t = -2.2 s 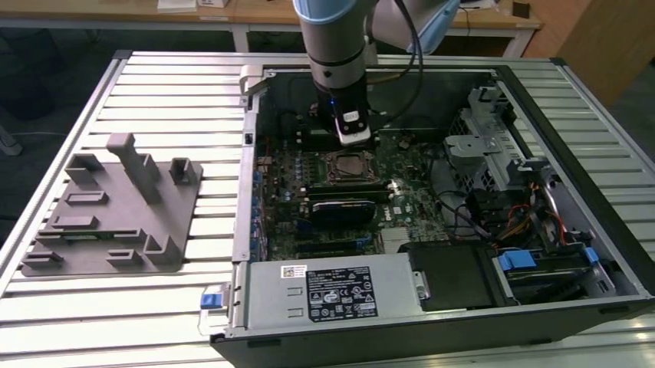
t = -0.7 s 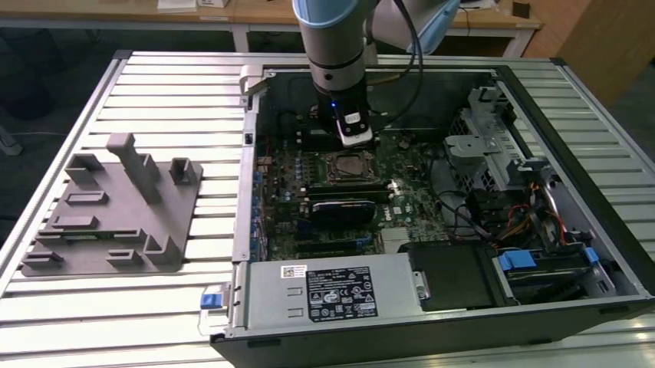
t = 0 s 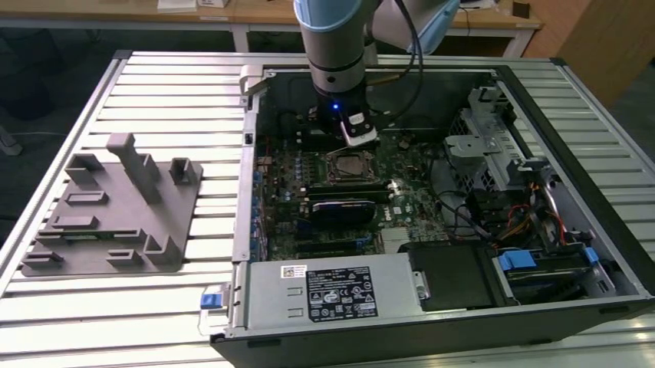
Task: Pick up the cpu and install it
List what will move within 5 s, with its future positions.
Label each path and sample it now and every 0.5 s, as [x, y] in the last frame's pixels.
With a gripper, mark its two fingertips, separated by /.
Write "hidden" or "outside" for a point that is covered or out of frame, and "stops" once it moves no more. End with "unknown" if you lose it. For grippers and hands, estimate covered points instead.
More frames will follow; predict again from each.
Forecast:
gripper: [348, 145]/[347, 145] [347, 145]/[347, 145] [348, 144]/[347, 144] [348, 141]/[348, 141] [348, 138]/[348, 138] [349, 136]/[348, 136] [349, 135]/[348, 135] [349, 132]/[349, 132] stops

